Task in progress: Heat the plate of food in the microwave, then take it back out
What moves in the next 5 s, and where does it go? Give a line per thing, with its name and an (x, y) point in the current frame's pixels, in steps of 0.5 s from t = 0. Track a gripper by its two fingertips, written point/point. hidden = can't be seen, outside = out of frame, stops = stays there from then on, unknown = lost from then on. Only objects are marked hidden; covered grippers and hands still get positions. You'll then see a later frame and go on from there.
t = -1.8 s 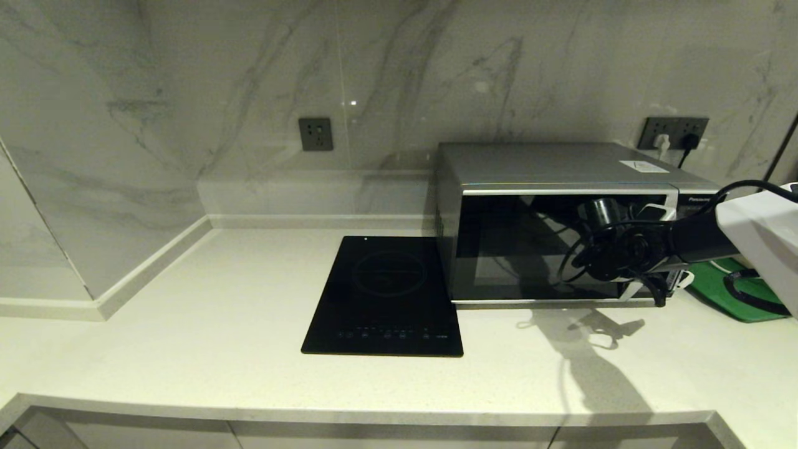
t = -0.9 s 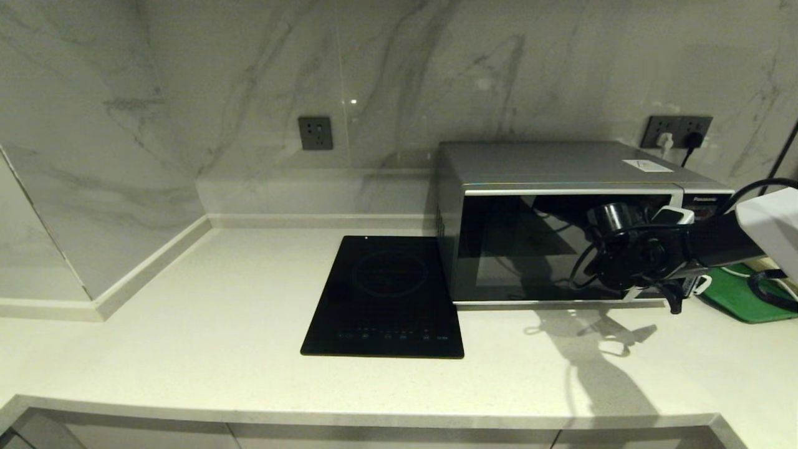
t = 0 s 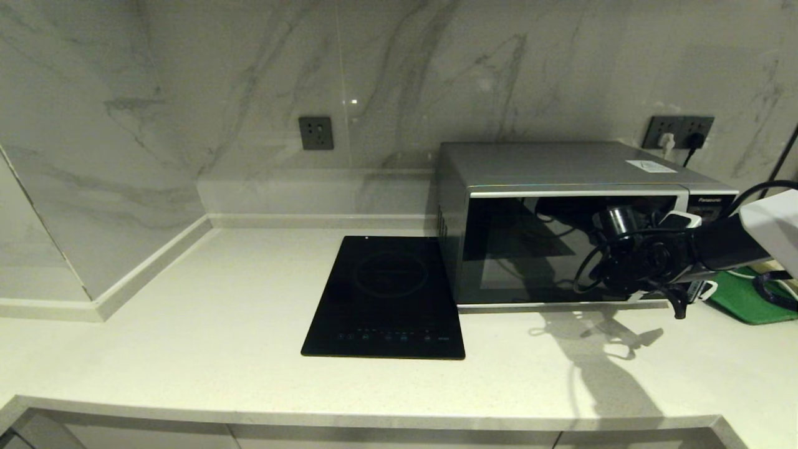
robot's right gripper: (667, 255)/(725, 278) (664, 256)/(721, 279) (679, 254)/(742, 279) (623, 263)/(687, 285) (610, 246)/(658, 265) (678, 142)/(680, 143) (635, 179)/(636, 180) (634, 168)/(635, 169) (658, 164)/(659, 165) (670, 171)/(671, 172) (675, 177)/(676, 178)

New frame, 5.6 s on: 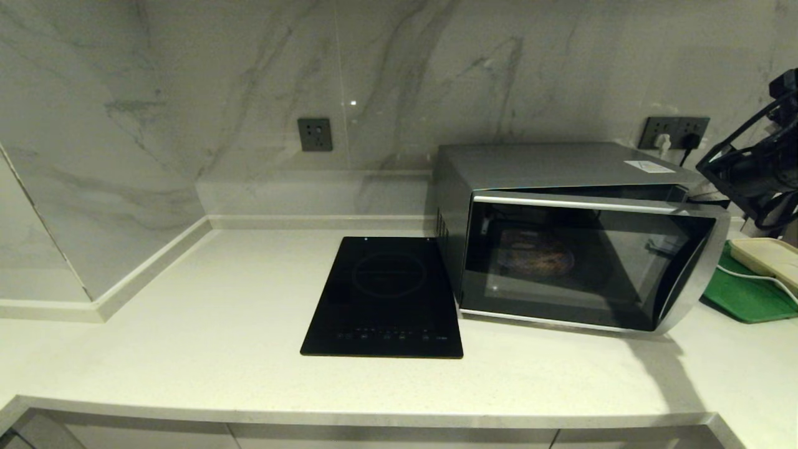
microwave door: (586, 263) (589, 266) (589, 266) (589, 266) (589, 266) (595, 273) (605, 288) (612, 310) (602, 333) (577, 348) (549, 351)
robot's right gripper: (692, 186)/(693, 187) (716, 204)/(717, 205) (707, 173)/(709, 174) (690, 172)/(691, 173) (679, 184)/(680, 185) (682, 200)/(683, 200) (695, 218)/(697, 219) (726, 261)/(727, 262) (759, 314)/(760, 314) (778, 357)/(779, 357) (753, 316)/(755, 316)

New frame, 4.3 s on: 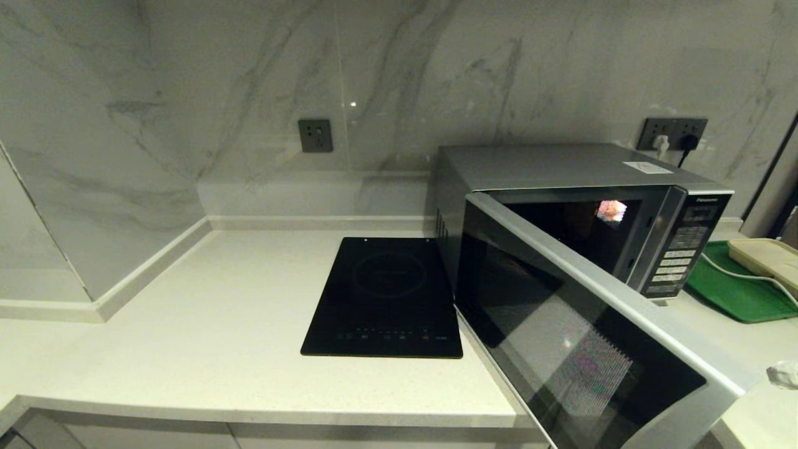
microwave door: (586, 347) (558, 350) (530, 353) (517, 354) (523, 354) stops
robot's right gripper: (776, 360)/(777, 359) (771, 335)/(772, 335) (696, 258)/(708, 265) (621, 234)/(657, 264) (582, 233)/(626, 263) (570, 240)/(612, 270) (567, 247)/(610, 275) (561, 254)/(604, 281) stops

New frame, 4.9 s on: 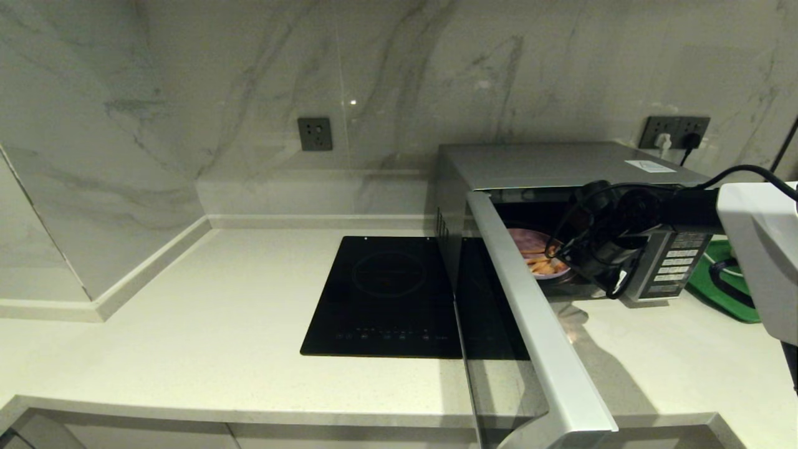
purple plate of fries: (534, 253) (534, 254) (535, 254) (536, 255) (537, 256) (537, 256) (537, 256) (541, 256) (550, 266) (549, 264) (544, 256)
robot's right gripper: (560, 256)/(600, 283) (563, 260)/(604, 286) (567, 263)/(610, 289) (569, 266)/(612, 292) (571, 266)/(614, 291) (574, 263)/(617, 289) (573, 265)/(617, 291) (578, 268)/(611, 287) (593, 277)/(595, 277) (592, 274)/(594, 275) (588, 261)/(589, 262)

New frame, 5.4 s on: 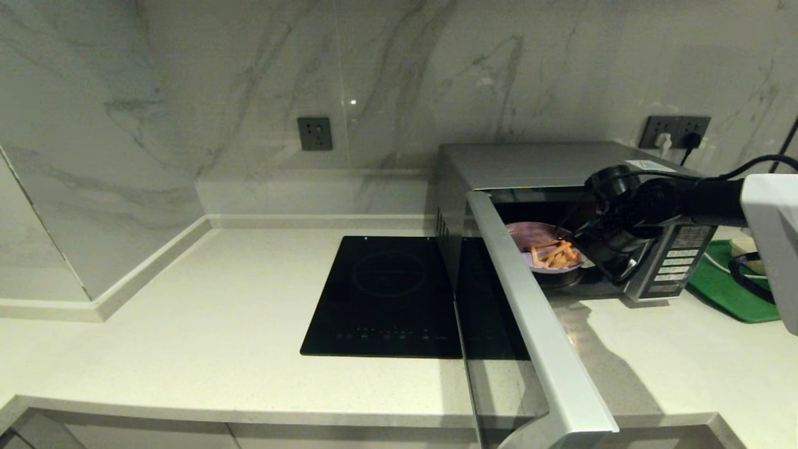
purple plate of fries: (542, 248) (576, 255) (617, 272) (677, 294) (737, 307) (761, 328) (772, 344) (773, 351) (770, 358) stops
robot's right gripper: (586, 252)/(588, 253) (614, 250)/(615, 251) (668, 287)/(670, 289) (753, 309)/(755, 311) outside outside outside outside outside outside outside

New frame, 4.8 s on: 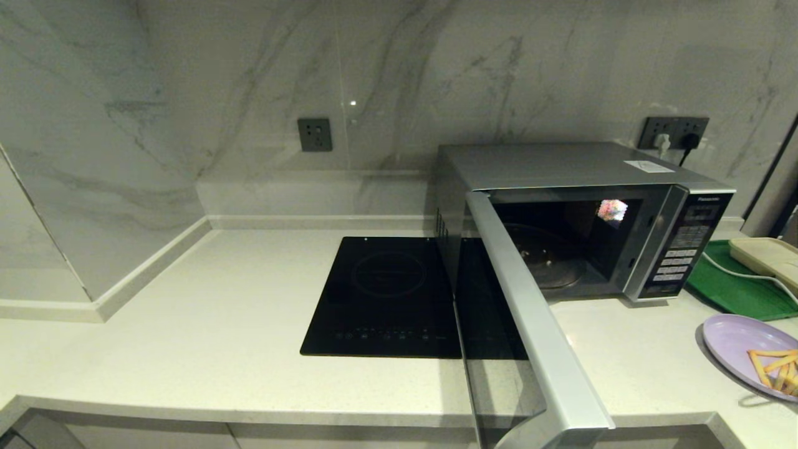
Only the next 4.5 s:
microwave door: (524, 354) (524, 354) (524, 354) (524, 354) (524, 354) (524, 354) (524, 354) (524, 354) (559, 345) (604, 333)
robot's right gripper: outside (781, 262)/(782, 263) (693, 244)/(694, 245) (639, 238)/(640, 238) (583, 278)/(584, 277) (553, 335)/(554, 333) (511, 375)/(512, 373) (502, 342)/(503, 340) (579, 336)/(580, 334) (636, 285)/(638, 284)

